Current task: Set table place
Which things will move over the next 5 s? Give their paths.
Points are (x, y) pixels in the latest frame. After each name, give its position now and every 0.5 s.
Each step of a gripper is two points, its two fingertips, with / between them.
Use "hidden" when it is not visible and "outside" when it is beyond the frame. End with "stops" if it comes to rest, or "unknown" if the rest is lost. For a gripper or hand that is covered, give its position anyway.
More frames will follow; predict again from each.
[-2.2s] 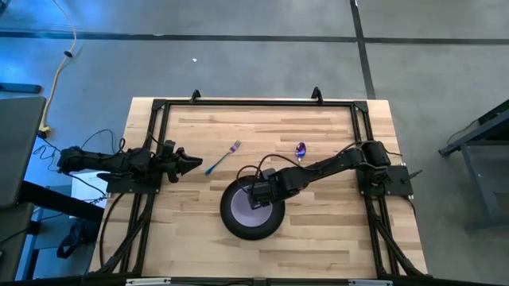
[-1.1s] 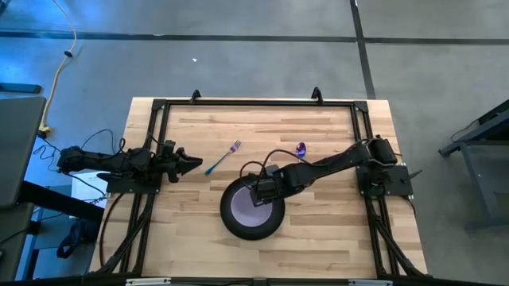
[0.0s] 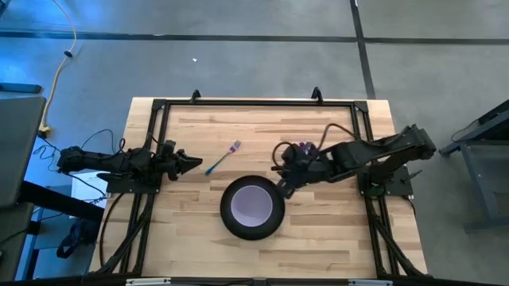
robot's left gripper: (202, 161)/(202, 162) (202, 161)/(202, 162) (202, 160)/(202, 162) (204, 161)/(203, 163) (207, 162)/(208, 163) (206, 148)/(206, 150) (206, 148)/(206, 150) (206, 148)/(206, 150) (207, 151)/(207, 153) (211, 153)/(212, 156) (220, 153)/(222, 155)
robot's right gripper: (278, 171)/(283, 164) (286, 162)/(289, 153) (292, 161)/(296, 151) (298, 162)/(298, 155) (306, 150)/(307, 143) (306, 148)/(308, 142) (306, 149)/(308, 143) (306, 142)/(308, 137) (304, 149)/(306, 144) stops

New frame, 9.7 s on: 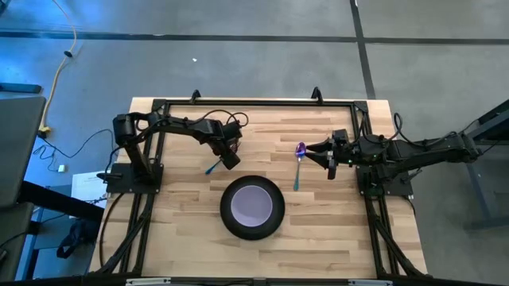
iridescent fork: (224, 157) (224, 157) (225, 157) (225, 158) (225, 158) (225, 158) (224, 156) (224, 157) (223, 158) (221, 160) (217, 170)

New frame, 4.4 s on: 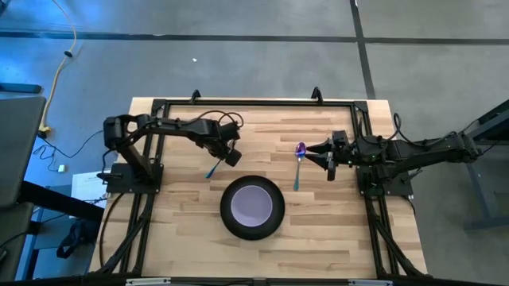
iridescent fork: (222, 158) (218, 168) (214, 177) (211, 187) (206, 196) (203, 201) (203, 200) (203, 202) stops
robot's left gripper: (225, 156)/(225, 156) (221, 158)/(221, 158) (217, 169)/(217, 169) (212, 181)/(212, 181) (207, 191)/(207, 191) (206, 196)/(206, 196) (204, 195)/(204, 195) (204, 197)/(204, 197) (206, 198)/(206, 198) stops
robot's right gripper: (305, 155)/(306, 149) (305, 155)/(306, 149) (305, 157)/(306, 151) (305, 159)/(305, 153) (305, 161)/(305, 155) (305, 162)/(305, 156) (310, 167)/(309, 161) stops

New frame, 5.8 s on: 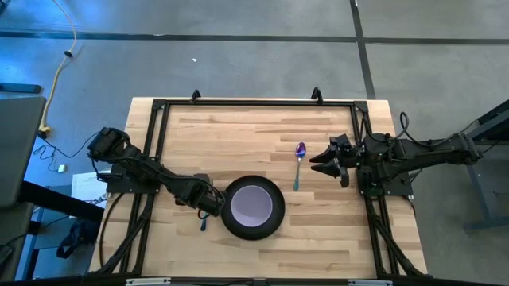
robot's left gripper: (208, 200)/(208, 200) (211, 204)/(211, 204) (211, 204)/(211, 204) (210, 203)/(212, 203) (210, 204)/(213, 204) (210, 203)/(213, 204) (210, 203)/(212, 203) (211, 202)/(213, 202) (211, 203)/(213, 203) (210, 201)/(213, 201) (209, 184)/(212, 184)

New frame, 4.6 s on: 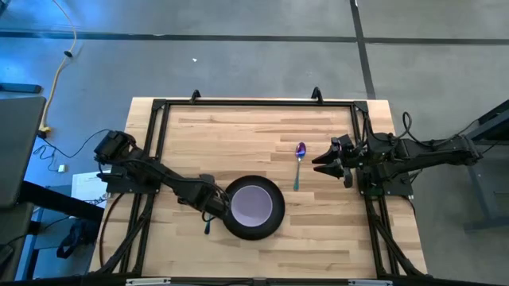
robot's left gripper: (209, 200)/(212, 200) (211, 177)/(214, 177) (214, 163)/(216, 165) (196, 157)/(198, 160) (198, 160)/(201, 162) (209, 181)/(211, 182) (207, 185)/(209, 186) (210, 196)/(212, 197) (208, 198)/(210, 199) (206, 193)/(208, 194) (205, 182)/(206, 184)
robot's right gripper: (313, 169)/(312, 162) (314, 170)/(312, 164) (313, 169)/(312, 163) (310, 158)/(310, 152) (305, 164)/(305, 159) (306, 173)/(305, 167) stops

